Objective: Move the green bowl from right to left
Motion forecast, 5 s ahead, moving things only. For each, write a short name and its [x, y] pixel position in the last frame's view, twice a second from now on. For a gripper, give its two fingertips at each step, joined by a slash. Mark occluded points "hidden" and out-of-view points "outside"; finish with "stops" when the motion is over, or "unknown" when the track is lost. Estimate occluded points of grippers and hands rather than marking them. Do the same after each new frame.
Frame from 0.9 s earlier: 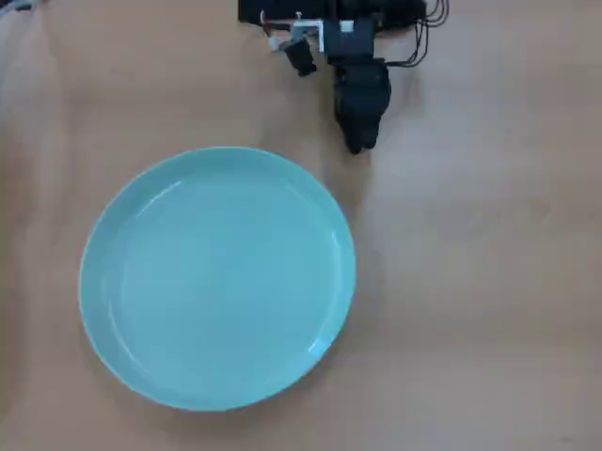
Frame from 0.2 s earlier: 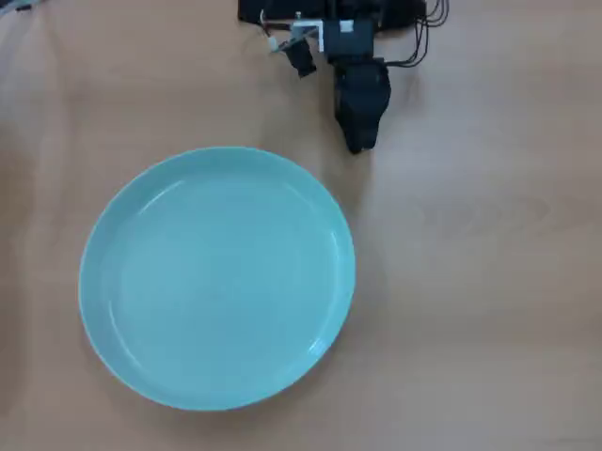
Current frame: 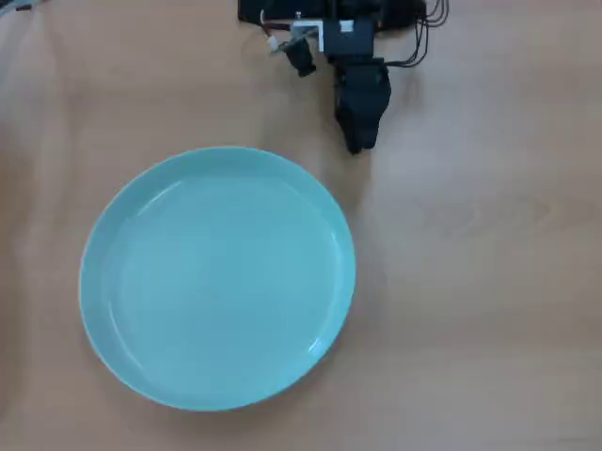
gripper: [363, 146]/[355, 136] [363, 152]/[355, 140] [363, 159]/[356, 136] [366, 157]/[357, 129] [380, 150]/[368, 121] [393, 114]/[381, 85] [321, 112]/[349, 83] [268, 130]/[311, 99] [269, 167]/[308, 128] [265, 200]/[300, 159] [256, 214]/[288, 172]

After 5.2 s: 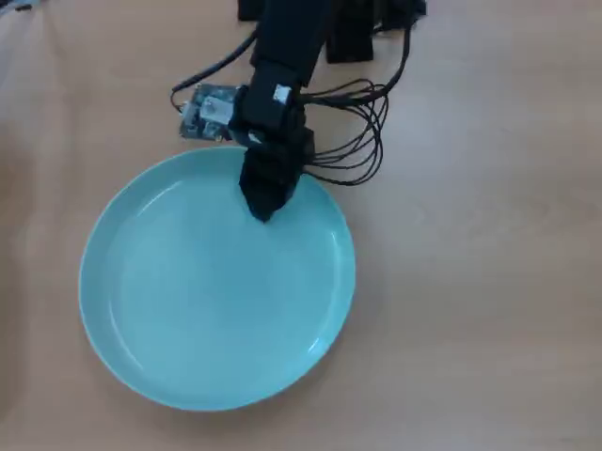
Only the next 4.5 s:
turquoise green shallow bowl: [217, 278] [221, 285] [243, 295] [340, 315] [450, 309] [530, 279] [546, 266] stops
gripper: [257, 213]/[284, 177] [279, 185]/[280, 184] [308, 201]/[309, 199] [374, 208]/[374, 206] [441, 193]/[441, 192] [485, 171]/[483, 170] [498, 160]/[497, 159] [495, 159]/[494, 158] [503, 167]/[494, 157] [514, 159]/[493, 137]

